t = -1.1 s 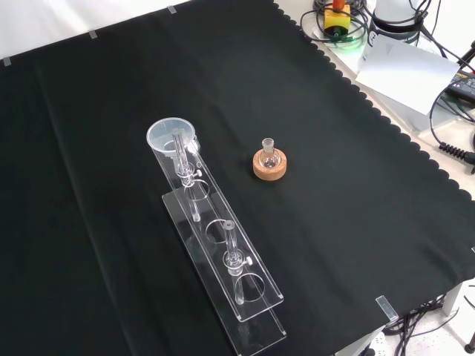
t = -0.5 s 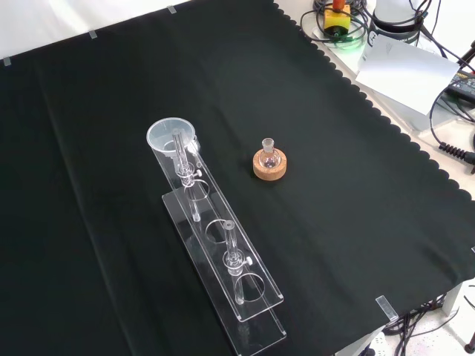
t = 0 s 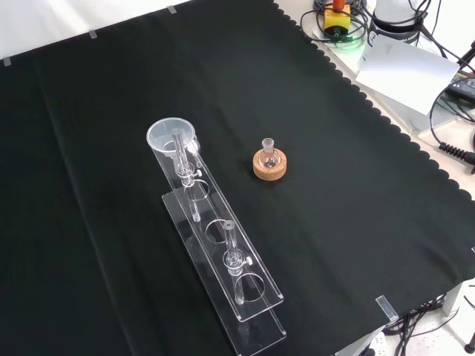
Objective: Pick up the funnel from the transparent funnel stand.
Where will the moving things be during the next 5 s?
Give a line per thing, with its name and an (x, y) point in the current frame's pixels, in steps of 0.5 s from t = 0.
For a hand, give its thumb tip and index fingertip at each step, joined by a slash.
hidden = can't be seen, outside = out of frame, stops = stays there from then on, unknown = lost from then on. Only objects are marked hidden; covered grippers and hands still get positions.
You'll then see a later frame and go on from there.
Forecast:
translucent plastic funnel: (172, 140) (172, 140) (172, 140) (172, 140) (172, 140) (172, 140) (172, 140) (172, 140) (172, 140) (174, 139) (183, 132)
glass funnel with stopcock: (186, 173) (186, 173) (186, 173) (186, 173) (186, 173) (186, 173) (186, 173) (186, 173) (186, 173) (188, 172) (196, 169)
white robot hand: outside outside outside (197, 77)/(143, 76) (205, 115)/(143, 116) (212, 131)/(136, 132) (212, 138)/(136, 144) (216, 140)/(138, 147) (217, 143)/(141, 152) (213, 144)/(142, 153) (211, 142)/(154, 149)

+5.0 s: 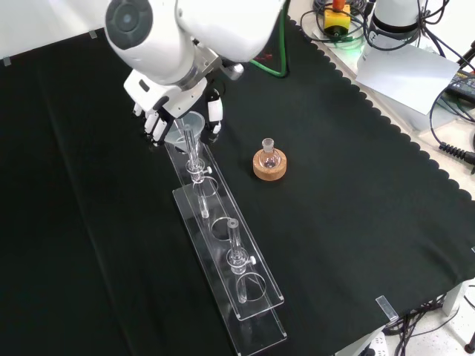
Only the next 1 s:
translucent plastic funnel: (183, 132) (189, 108) (190, 77)
white robot hand: (211, 142)/(154, 149) (217, 121)/(158, 124) (218, 93)/(155, 88)

